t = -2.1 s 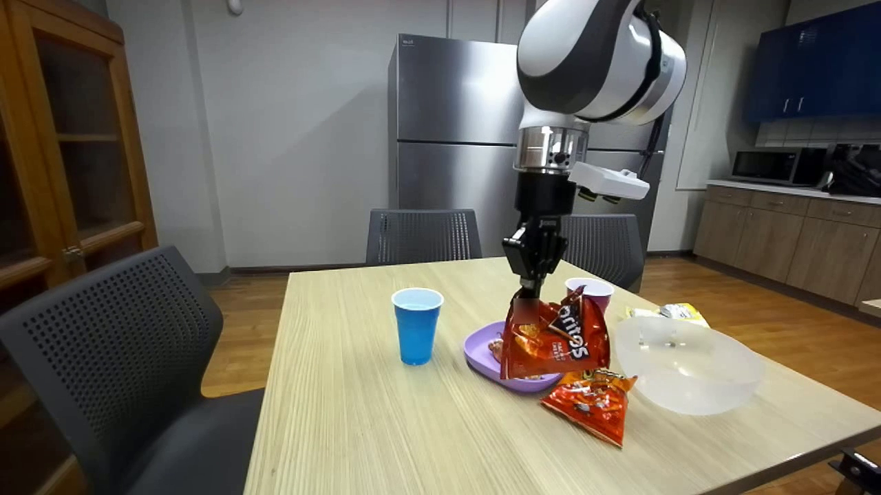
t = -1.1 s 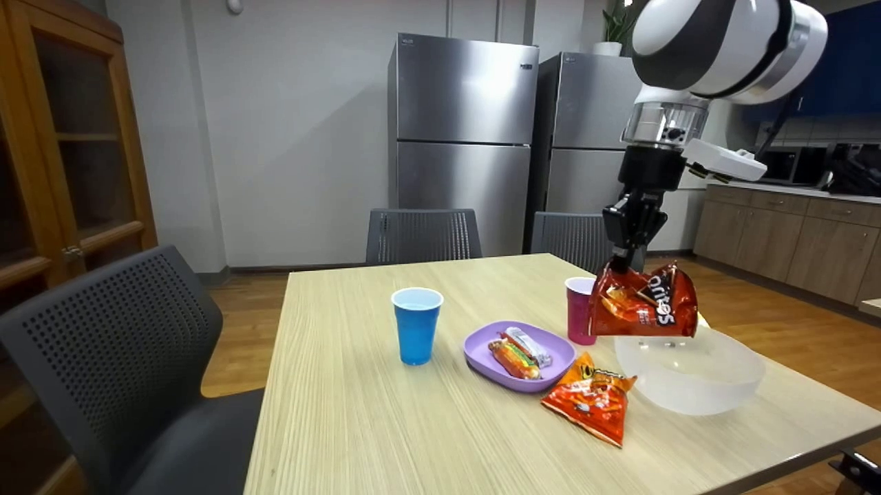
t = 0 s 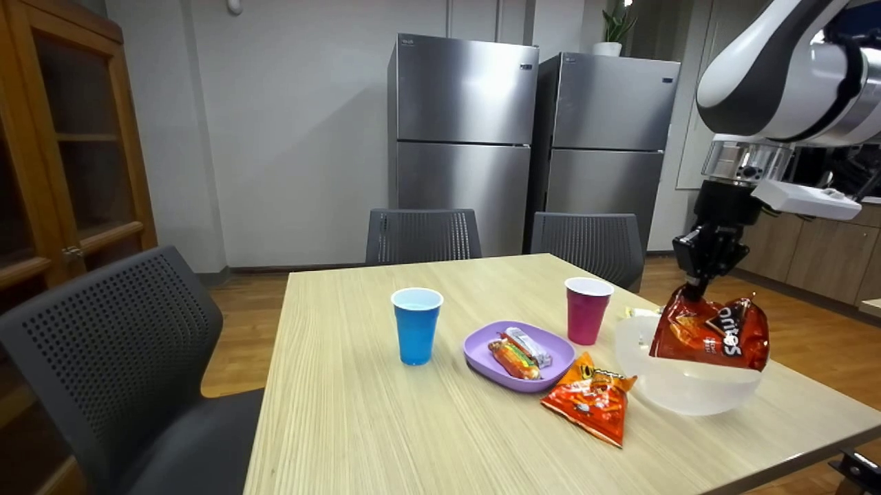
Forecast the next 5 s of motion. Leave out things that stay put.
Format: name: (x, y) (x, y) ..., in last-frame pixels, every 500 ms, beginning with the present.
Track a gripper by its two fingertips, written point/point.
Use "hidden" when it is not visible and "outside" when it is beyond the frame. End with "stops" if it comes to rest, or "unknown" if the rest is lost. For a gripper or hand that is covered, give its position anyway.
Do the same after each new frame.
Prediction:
red Doritos chip bag: (710, 330) (711, 339) (709, 351) (698, 365) (690, 360) stops
gripper: (692, 299)/(691, 299) (694, 312)/(694, 312) (694, 317)/(693, 317) (701, 308)/(681, 310) (713, 292)/(674, 296) (714, 293)/(674, 297) (723, 283)/(687, 286) (724, 281)/(692, 283) (706, 295)/(677, 298) (689, 302)/(661, 306) (691, 308)/(662, 312)

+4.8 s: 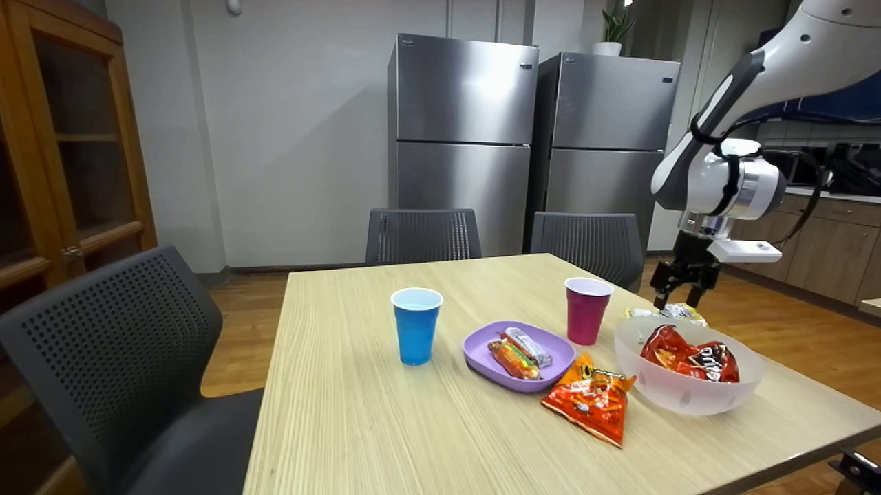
gripper: (690, 306)/(662, 309) (693, 310)/(662, 313) (689, 314)/(666, 316) (679, 317)/(676, 318) (679, 318)/(678, 318) (680, 305)/(680, 305) (688, 294)/(678, 295) (693, 295)/(669, 297) (693, 308)/(666, 310) (696, 314)/(667, 316) (694, 317)/(664, 318)

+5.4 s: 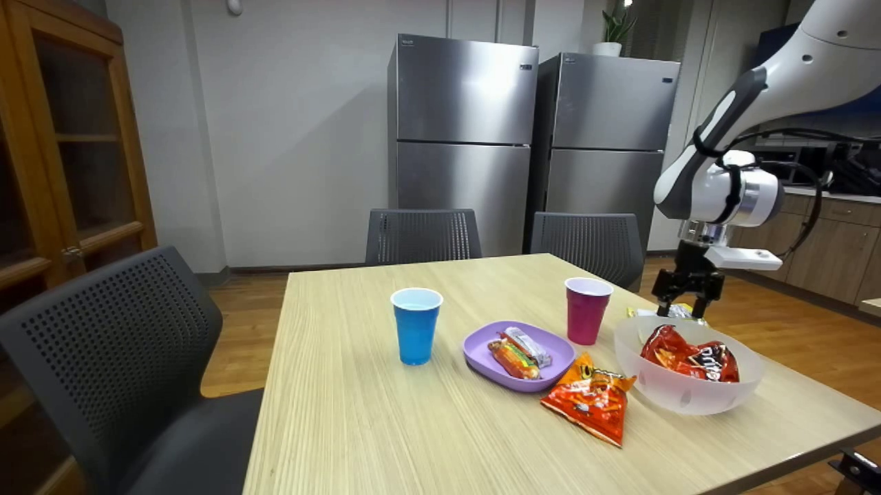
yellow and white snack bag: (669, 320) (669, 320) (669, 320) (670, 319) (676, 313) (687, 295) (690, 284) (691, 276) (691, 269) (681, 274) (677, 303)
gripper: (695, 317)/(665, 318) (698, 316)/(667, 319) (690, 321)/(673, 323) (681, 322)/(681, 322) (682, 316)/(682, 316) (693, 292)/(693, 292) (700, 277)/(699, 277) (704, 261)/(704, 261) (702, 261)/(702, 261) (692, 264)/(692, 264) (687, 288)/(687, 288)

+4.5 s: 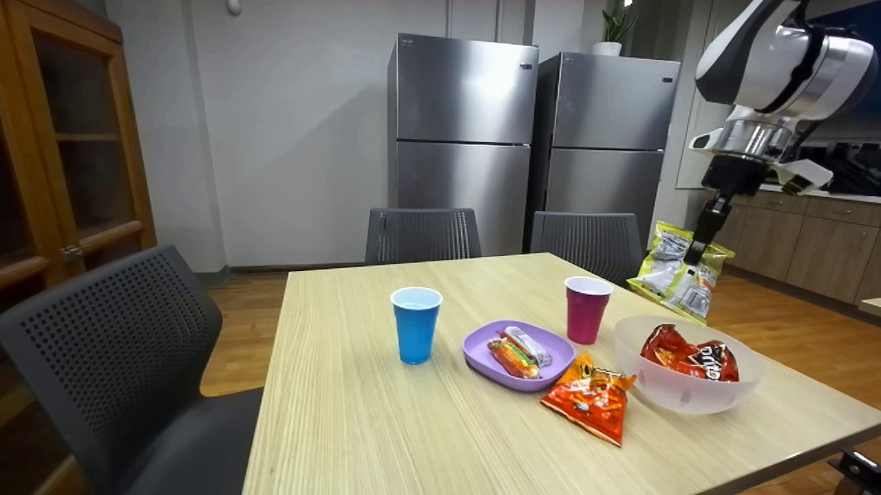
yellow and white snack bag: (681, 272) (678, 301) (674, 330) stops
gripper: (692, 263)/(692, 264) (687, 286)/(687, 286) (685, 296)/(689, 299) (687, 289)/(698, 295) (683, 282)/(698, 291) (681, 282)/(698, 292) (681, 284)/(697, 294) (654, 285)/(669, 295) (627, 298)/(626, 310) (616, 321)/(602, 335) (613, 348)/(596, 364)

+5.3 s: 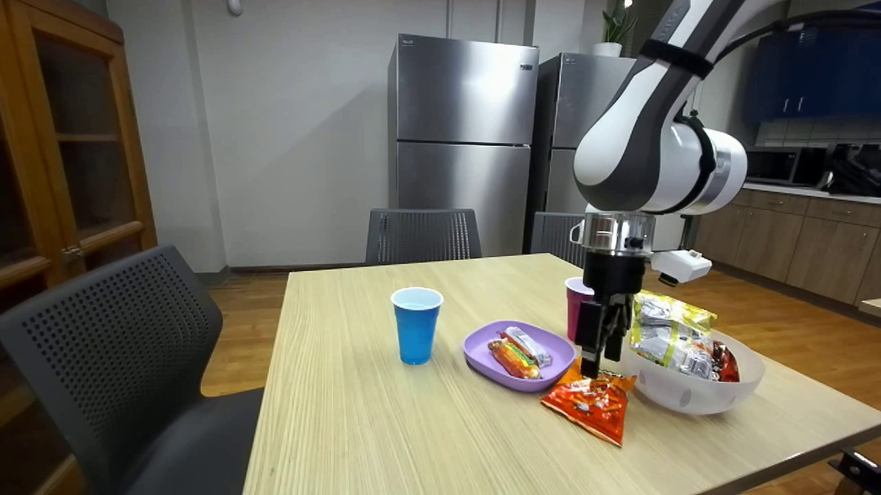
orange Cheetos snack bag: (591, 399) (591, 400) (589, 402) (585, 404) (585, 399) (589, 370) (608, 335) (638, 311) (662, 312) (673, 326) (680, 333)
gripper: (609, 359)/(592, 376) (602, 369)/(582, 387) (598, 377)/(584, 390) (592, 384)/(590, 386) (590, 383)/(589, 383) (593, 355)/(593, 355) (612, 317)/(612, 317) (651, 291)/(651, 291) (674, 294)/(674, 294) (684, 311)/(684, 311) (690, 315)/(682, 318)

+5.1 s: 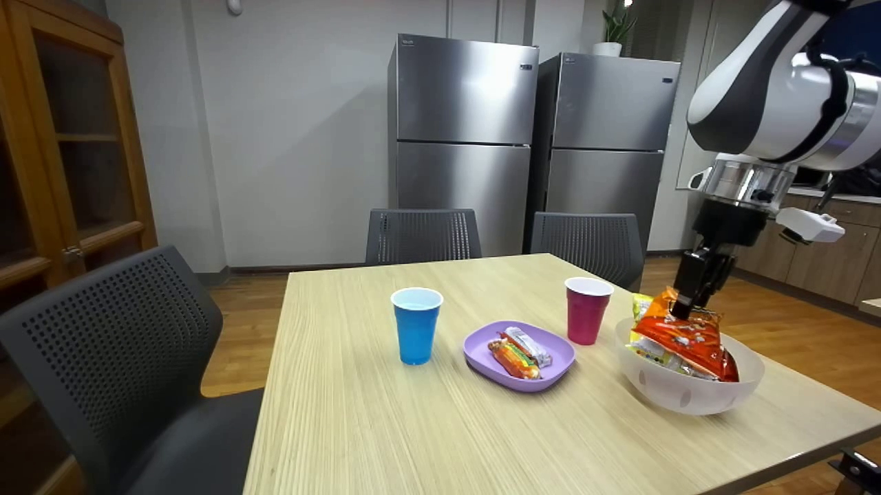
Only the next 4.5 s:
orange Cheetos snack bag: (681, 336) (686, 355) stops
gripper: (692, 313)/(681, 318) (698, 302)/(679, 309) (696, 293)/(679, 296) (697, 279)/(672, 280) (704, 276)/(673, 281) (710, 281)/(677, 287) stops

